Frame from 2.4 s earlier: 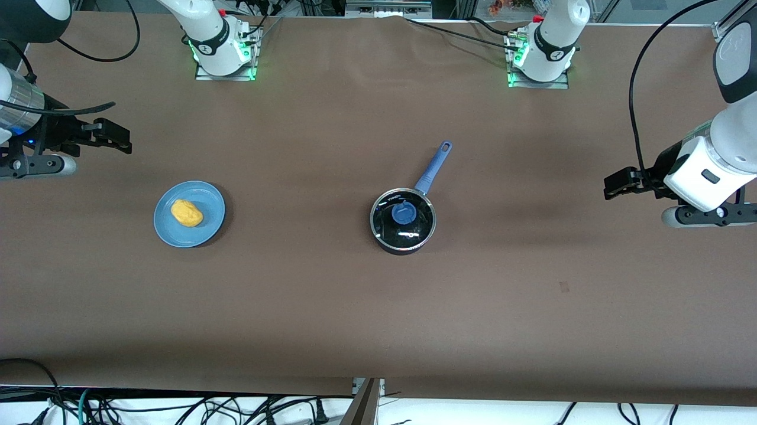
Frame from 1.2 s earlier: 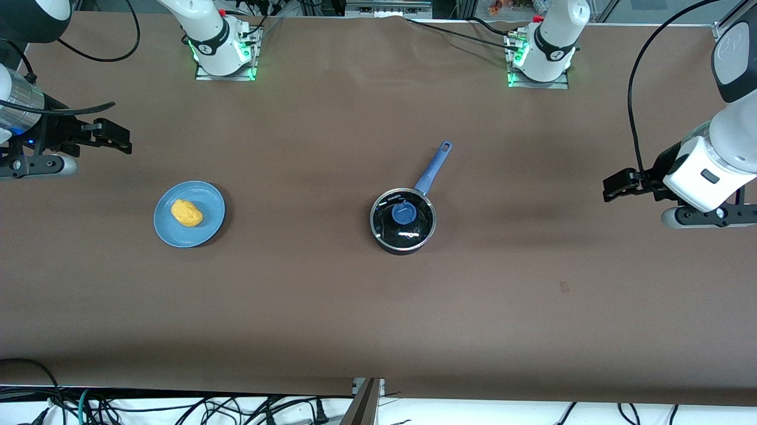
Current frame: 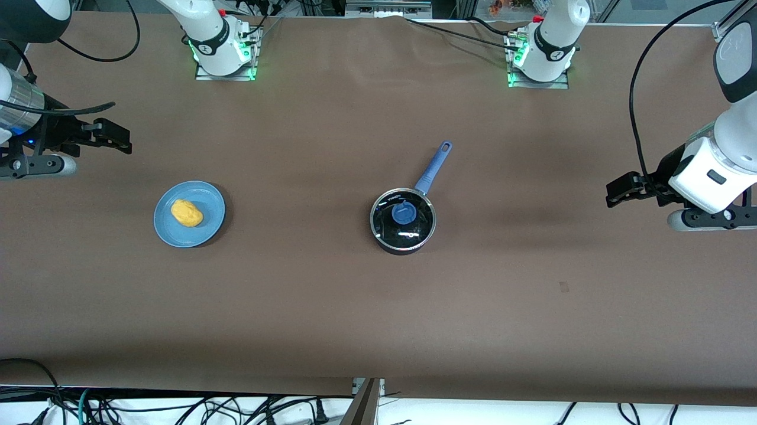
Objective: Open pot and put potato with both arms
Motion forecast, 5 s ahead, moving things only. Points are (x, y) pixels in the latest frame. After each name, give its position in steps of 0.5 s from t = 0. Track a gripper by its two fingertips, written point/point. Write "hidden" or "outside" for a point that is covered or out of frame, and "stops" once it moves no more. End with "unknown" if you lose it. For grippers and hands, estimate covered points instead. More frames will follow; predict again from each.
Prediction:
robot's left gripper: (609, 203)/(655, 201) (609, 204)/(656, 202) (609, 203)/(656, 202) (598, 202)/(645, 200) (553, 206)/(598, 200) (496, 215)/(537, 204) (433, 217)/(471, 204) (402, 218)/(438, 208) (394, 223)/(428, 216) (390, 220)/(423, 214) (388, 221)/(420, 216)
robot's right gripper: (81, 152)/(128, 149) (81, 152)/(128, 149) (81, 152)/(128, 149) (80, 152)/(127, 149) (80, 152)/(127, 150) (81, 153)/(128, 151) (91, 161)/(136, 159) (101, 169)/(144, 162) (105, 180)/(143, 162) (142, 200)/(169, 175) (168, 211)/(189, 185)

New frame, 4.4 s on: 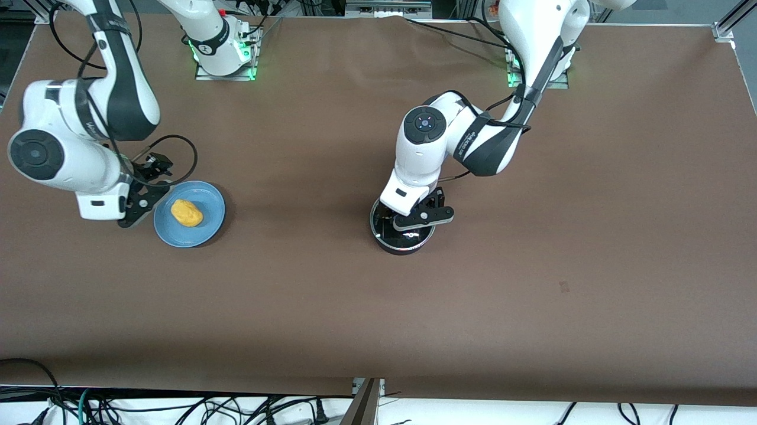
yellow potato: (187, 212) (187, 212) (187, 212) (187, 212) (187, 212) (187, 212) (187, 214) (184, 217) (192, 223) (239, 222) (302, 217)
glass lid with blue knob: (403, 220) (403, 220) (403, 220) (403, 220) (403, 220) (403, 220) (404, 221) (408, 224) (425, 229) (467, 232) (531, 239)
robot's left gripper: (391, 220)/(424, 214) (388, 221)/(420, 216) (388, 222)/(419, 217) (390, 222)/(416, 218) (392, 223)/(414, 219) (392, 223)/(414, 219) (392, 224)/(414, 220) (396, 228)/(419, 223) (413, 230)/(436, 226) (452, 235)/(477, 231) (519, 243)/(546, 242)
robot's right gripper: (139, 199)/(167, 174) (166, 210)/(187, 184) (174, 225)/(193, 200) (175, 226)/(194, 200) (179, 222)/(192, 205) (180, 222)/(192, 205) (179, 223)/(191, 206) (177, 225)/(189, 208) (176, 229)/(191, 212) (231, 222)/(251, 210) (290, 211)/(313, 206)

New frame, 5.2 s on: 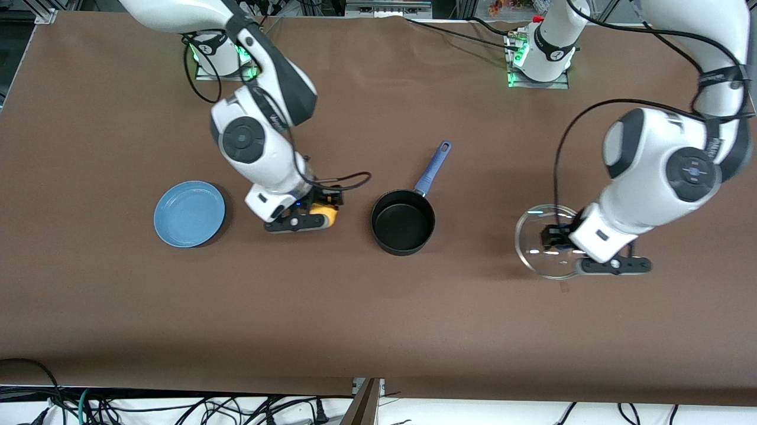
yellow potato: (322, 215) (367, 220) (395, 219) (397, 220) (405, 222) (416, 229) stops
glass lid with blue knob: (552, 242) (612, 244) (608, 244) (593, 242) (580, 236) (573, 233) stops
robot's left gripper: (542, 245)/(568, 245) (609, 249)/(635, 250) (603, 249)/(627, 250) (586, 246)/(609, 247) (572, 237)/(594, 238) (568, 234)/(589, 235) (566, 234)/(586, 235) (568, 239)/(597, 240) (590, 237)/(623, 239) (614, 235)/(651, 237) (626, 228)/(666, 230)
robot's right gripper: (310, 210)/(333, 207) (363, 214)/(384, 216) (389, 213)/(409, 215) (391, 214)/(411, 217) (389, 214)/(416, 217) (363, 224)/(396, 225) (268, 236)/(306, 229) (156, 212)/(202, 205) (80, 163)/(130, 163) (74, 160)/(122, 157) (74, 161)/(122, 157)

